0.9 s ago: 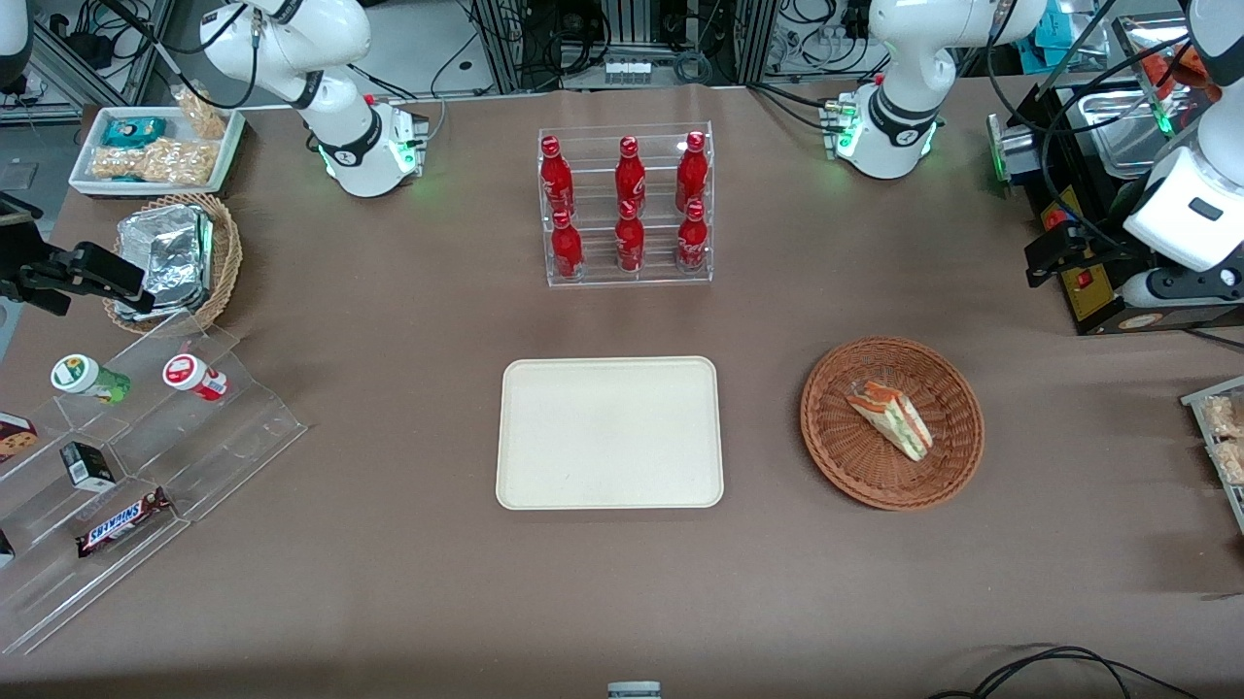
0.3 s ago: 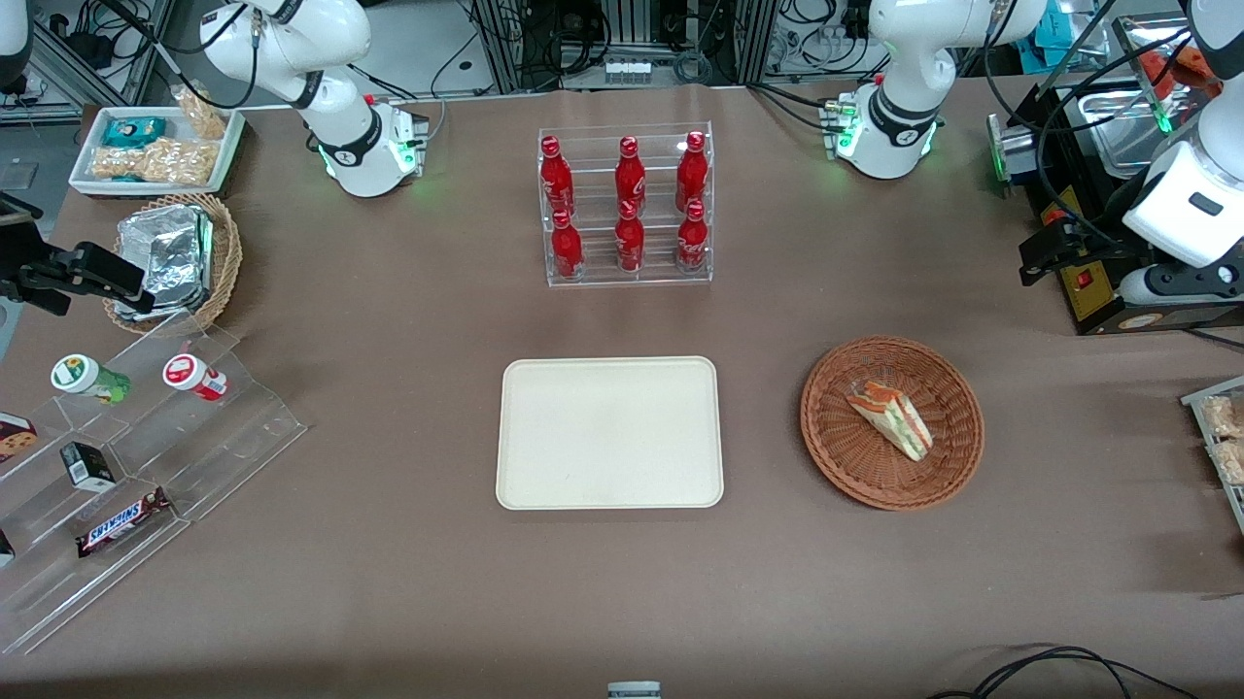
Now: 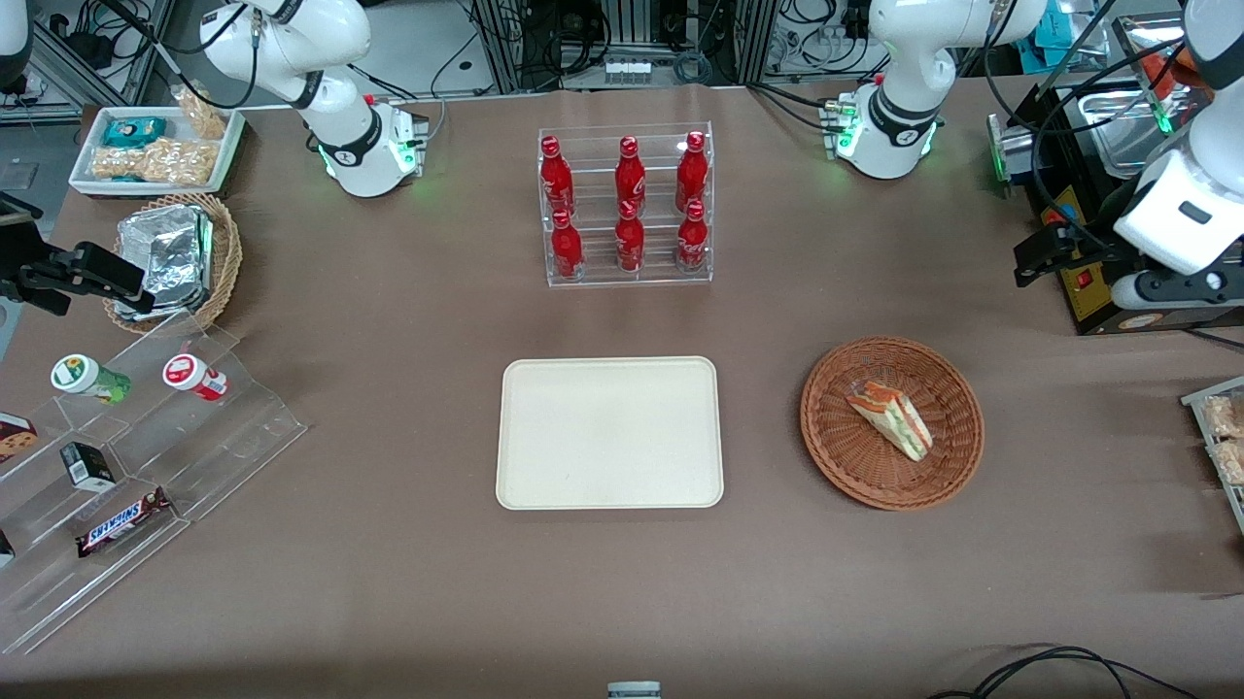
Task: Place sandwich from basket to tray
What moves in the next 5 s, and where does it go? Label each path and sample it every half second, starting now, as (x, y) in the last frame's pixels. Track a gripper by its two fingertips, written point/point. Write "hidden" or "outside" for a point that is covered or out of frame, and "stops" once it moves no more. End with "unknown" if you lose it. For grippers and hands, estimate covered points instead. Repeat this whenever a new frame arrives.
wrapped triangular sandwich: (890, 417) (890, 417) (890, 417) (890, 417) (890, 417) (887, 401) (802, 409) (692, 454) (635, 454) (607, 451) (602, 448)
gripper: (1021, 280)/(1100, 277) (962, 326)/(1031, 324) (909, 382)/(959, 354) (896, 421)/(917, 372) (888, 424)/(904, 384) (901, 397)/(907, 387) (810, 398)/(817, 394) (684, 432)/(692, 432) (625, 425)/(633, 424) (602, 427)/(614, 426) (596, 434)/(647, 425)

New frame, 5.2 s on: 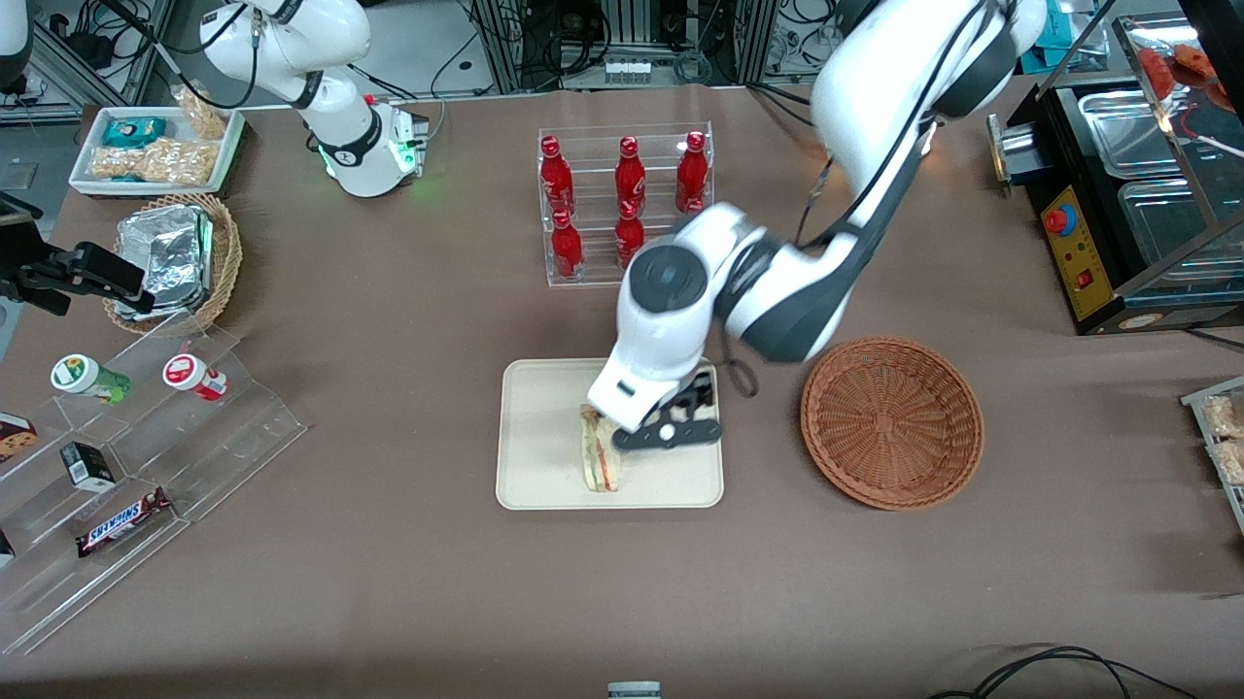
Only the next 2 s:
gripper: (620, 421)/(682, 414) (742, 376)/(807, 358) (877, 362)/(947, 347) (974, 320)/(1051, 313) (1041, 285)/(1124, 290)

